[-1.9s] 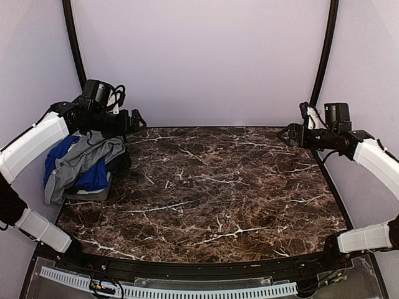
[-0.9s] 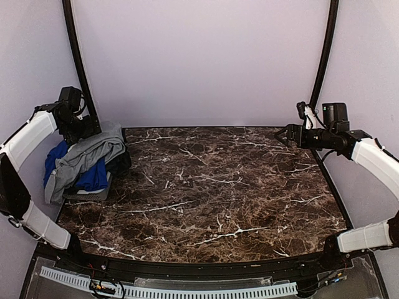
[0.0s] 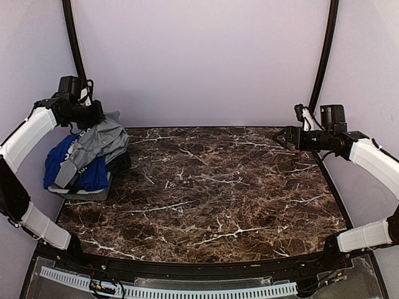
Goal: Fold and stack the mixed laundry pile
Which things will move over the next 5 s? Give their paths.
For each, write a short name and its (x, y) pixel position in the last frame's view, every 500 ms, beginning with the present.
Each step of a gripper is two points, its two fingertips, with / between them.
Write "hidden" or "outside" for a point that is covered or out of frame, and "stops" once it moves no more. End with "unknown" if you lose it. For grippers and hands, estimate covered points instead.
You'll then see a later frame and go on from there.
grey button-up shirt: (95, 146) (138, 136) (204, 178) (245, 205) (246, 206) (246, 206) (246, 206) (246, 206) (246, 206) (244, 204) (242, 202)
blue printed T-shirt: (75, 164) (82, 159) (94, 163) (102, 165) (97, 164) (92, 162) (85, 162) (80, 162) stops
robot's left gripper: (105, 118)/(105, 118) (178, 69)/(178, 68) (222, 82)/(224, 82) (169, 142)/(190, 143) (143, 174)/(164, 178) (147, 179)/(149, 179) (77, 128)/(81, 125) (88, 129)/(111, 120) (163, 140)/(182, 143) (184, 142)/(202, 146) (215, 136)/(231, 145)
robot's right gripper: (273, 138)/(289, 140) (272, 134)/(288, 137) (273, 131)/(289, 134) (272, 136)/(288, 138) (265, 154)/(281, 156) (264, 155)/(280, 158) (257, 163)/(273, 165) (260, 164)/(279, 164) (255, 165)/(268, 164) (258, 145)/(258, 145) (232, 114)/(233, 114)

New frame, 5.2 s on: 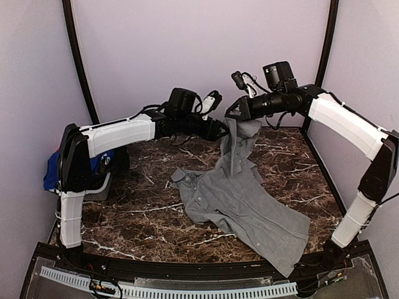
grey button-up shirt: (241, 200) (234, 191) (212, 168) (206, 162) (207, 164) (208, 164) (215, 151) (215, 121) (203, 113) (198, 150) (211, 170)
robot's left gripper: (219, 128)/(229, 132) (205, 106)/(205, 106) (186, 72)/(187, 72) (183, 93)/(183, 93) (183, 94)/(183, 94) (182, 95)/(182, 95) (167, 97)/(167, 97) (156, 61)/(157, 61) (139, 36)/(139, 36) (137, 168)/(140, 167) (115, 188)/(129, 182)
robot's right gripper: (224, 115)/(225, 115) (243, 130)/(255, 128) (256, 169)/(274, 167) (264, 153)/(275, 154) (262, 171)/(272, 170) (263, 172)/(264, 172) (275, 125)/(276, 125) (271, 72)/(272, 72) (283, 54)/(283, 54) (277, 155)/(277, 155) (275, 171)/(289, 174)

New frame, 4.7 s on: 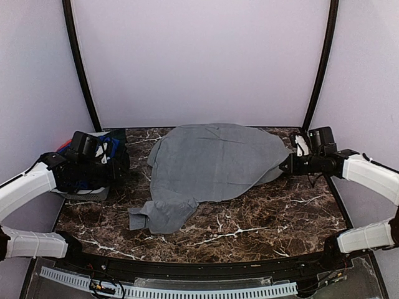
grey button-up shirt: (208, 169) (215, 171) (215, 171) (214, 178) (211, 193) (211, 193) (210, 194) (207, 201) (206, 204) stops
robot's left gripper: (123, 178)/(130, 175) (117, 187)/(132, 181) (166, 173)/(176, 172) (171, 203)/(177, 203) (159, 219)/(168, 219) (154, 162)/(166, 158) (156, 182)/(168, 181) (158, 189)/(167, 189) (162, 149)/(175, 146) (165, 138)/(177, 137) (167, 134)/(179, 134)
robot's right gripper: (279, 166)/(281, 167) (273, 168)/(289, 171) (249, 161)/(262, 162) (243, 185)/(254, 184) (248, 204)/(258, 203) (255, 166)/(266, 167) (253, 179)/(263, 180) (248, 184)/(258, 185) (266, 156)/(276, 158) (274, 160)/(283, 160) (274, 158)/(282, 159)

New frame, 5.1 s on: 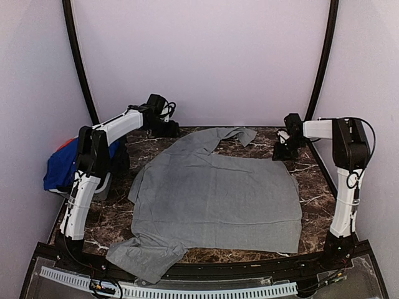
grey button-up shirt: (206, 204) (206, 204) (206, 204) (205, 202) (205, 202) (203, 200) (201, 199) (201, 199) (201, 197) (199, 206) (198, 208)
robot's left gripper: (168, 136)/(180, 136) (170, 144)/(182, 144) (169, 146)/(169, 146) (162, 134)/(171, 134) (175, 143)/(186, 145) (168, 145)/(170, 145) (162, 139)/(173, 141) (170, 142)/(170, 142) (165, 128)/(165, 128) (160, 157)/(162, 158) (147, 154)/(158, 155)
robot's right gripper: (273, 159)/(280, 160) (271, 160)/(275, 160) (271, 160)/(272, 160) (274, 149)/(274, 149) (274, 154)/(274, 154) (274, 153)/(274, 153) (273, 150)/(273, 150) (272, 150)/(273, 150) (276, 147)/(276, 147) (277, 172)/(277, 172) (273, 165)/(285, 168)

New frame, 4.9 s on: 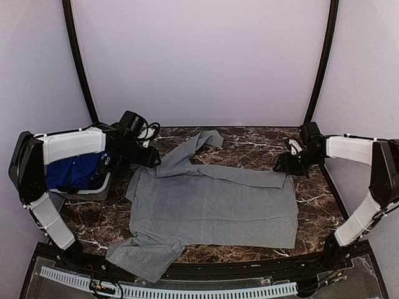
robot's left gripper: (150, 161)/(160, 163) (160, 136)/(173, 136) (173, 147)/(186, 148) (183, 142)/(184, 142) (184, 170)/(186, 172) (173, 177)/(180, 187) (151, 146)/(166, 151) (151, 149)/(166, 152) (148, 145)/(166, 147) (150, 155)/(163, 159) (165, 174)/(175, 182)
robot's right gripper: (274, 170)/(286, 172) (261, 166)/(270, 168) (257, 168)/(264, 169) (253, 153)/(262, 154) (252, 144)/(261, 147) (239, 156)/(248, 159) (200, 157)/(211, 158) (201, 167)/(202, 167) (191, 156)/(192, 156) (188, 184)/(188, 181) (213, 212)/(217, 198)

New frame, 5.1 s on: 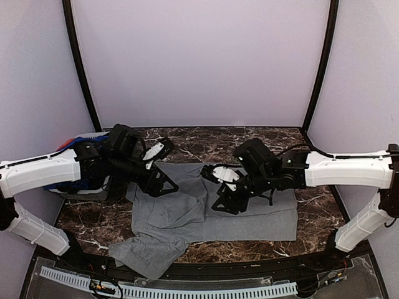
robot's left gripper: (167, 179)/(177, 189) (174, 208)/(179, 216) (171, 225)/(175, 231) (214, 214)/(218, 218) (195, 175)/(209, 178) (159, 158)/(174, 155) (153, 156)/(169, 152) (153, 157)/(168, 153) (153, 157)/(168, 153) (153, 158)/(168, 154) (146, 176)/(161, 173)
robot's right gripper: (213, 209)/(218, 195) (228, 189)/(235, 180) (236, 182)/(243, 174) (252, 163)/(262, 157) (246, 176)/(254, 170) (197, 222)/(200, 218) (182, 232)/(187, 226) (184, 235)/(191, 228) (190, 230)/(194, 226) (197, 227)/(198, 225) (201, 222)/(202, 222)

